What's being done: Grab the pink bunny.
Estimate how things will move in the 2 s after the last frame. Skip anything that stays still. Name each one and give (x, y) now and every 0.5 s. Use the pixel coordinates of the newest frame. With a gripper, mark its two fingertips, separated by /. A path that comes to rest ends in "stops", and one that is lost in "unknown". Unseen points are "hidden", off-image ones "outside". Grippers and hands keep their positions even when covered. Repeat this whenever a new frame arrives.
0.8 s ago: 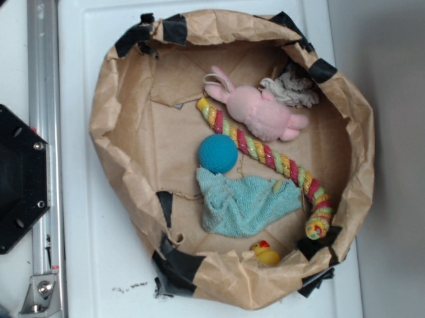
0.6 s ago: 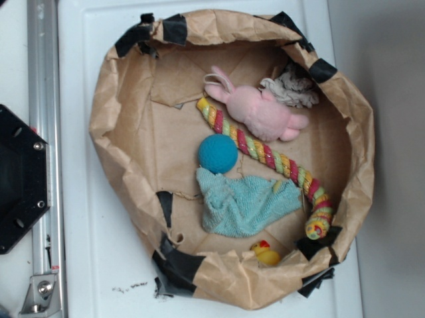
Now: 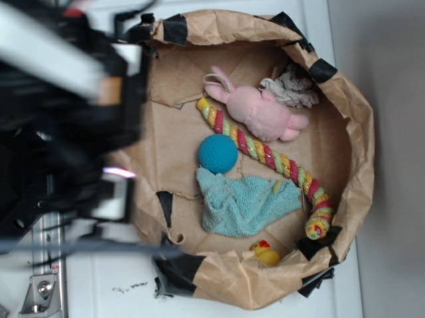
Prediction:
pink plush bunny: (259, 110) (259, 110) (259, 110) (249, 117) (231, 130)
blue ball: (218, 154) hidden (218, 154) (213, 163) (206, 178)
multicolored rope toy: (272, 159) (272, 159) (272, 159) (268, 162) (260, 167)
black robot gripper: (131, 61)/(117, 199) (257, 64)/(226, 171) (274, 78)/(243, 160) (290, 93)/(251, 159) (307, 110)/(254, 167)

